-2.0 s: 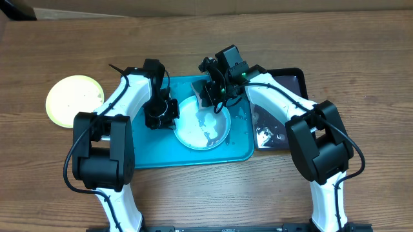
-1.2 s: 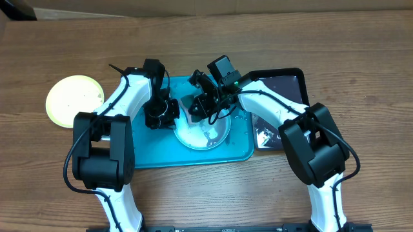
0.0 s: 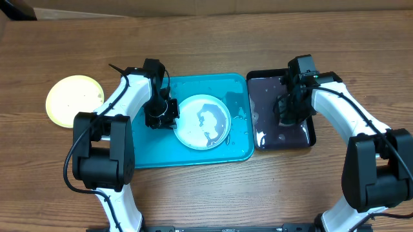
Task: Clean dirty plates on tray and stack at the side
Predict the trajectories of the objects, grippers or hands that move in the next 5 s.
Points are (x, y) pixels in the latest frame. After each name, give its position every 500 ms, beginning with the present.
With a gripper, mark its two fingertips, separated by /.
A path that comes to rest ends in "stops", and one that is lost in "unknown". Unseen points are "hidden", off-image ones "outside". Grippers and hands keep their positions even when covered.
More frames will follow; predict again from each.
light blue plate: (203, 122) (204, 122) (206, 124) (208, 97) (239, 77) (262, 72) (275, 70) (283, 67) (281, 61) (275, 63) (261, 72)
robot's left gripper: (174, 128)/(176, 127) (173, 127)/(178, 126) (181, 129)/(181, 129) (176, 104)/(176, 104) (210, 79)/(210, 79) (237, 79)/(238, 79) (250, 65)/(250, 65) (262, 54)/(262, 54) (261, 53)/(261, 53) (256, 51)/(256, 51) (233, 74)/(234, 74)
robot's right gripper: (284, 115)/(289, 114) (288, 92)/(309, 92) (333, 84)/(364, 94) stops

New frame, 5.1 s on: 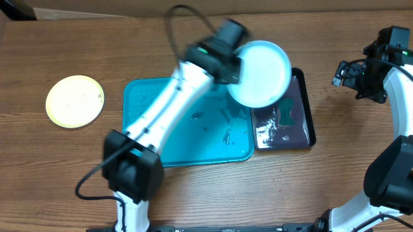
light blue plate: (259, 73) (170, 73) (71, 86) (74, 94) (75, 101) stops
robot's left gripper: (226, 73)/(227, 73) (139, 81)/(139, 81) (53, 111)/(53, 111) (49, 119)/(50, 118) (70, 119)/(81, 101) (132, 112)/(155, 96) (188, 103)/(214, 100) (194, 105)/(221, 103) stops
robot's right gripper: (334, 83)/(366, 94) (334, 83)/(366, 94) (334, 83)/(366, 94) (334, 83)/(366, 94) (334, 83)/(366, 94) (334, 83)/(366, 94) (334, 83)/(366, 94) (334, 83)/(366, 94) (334, 83)/(366, 94) (326, 79)/(359, 88) (268, 80)/(306, 71)

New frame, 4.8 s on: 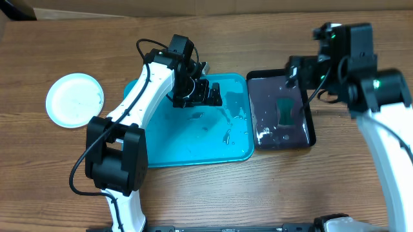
robot's left gripper: (194, 105)/(221, 103) (194, 105)/(221, 103) (194, 105)/(221, 103) (194, 105)/(221, 103) (194, 105)/(221, 103) (194, 105)/(221, 103) (193, 105)/(220, 103) (180, 79)/(213, 84) (97, 101)/(141, 103) (86, 112)/(132, 117) (92, 127)/(134, 134)
robot's right gripper: (287, 71)/(323, 69) (310, 83)/(359, 72) (326, 120)/(372, 114) (302, 128)/(338, 124) (295, 133)/(328, 129) stops

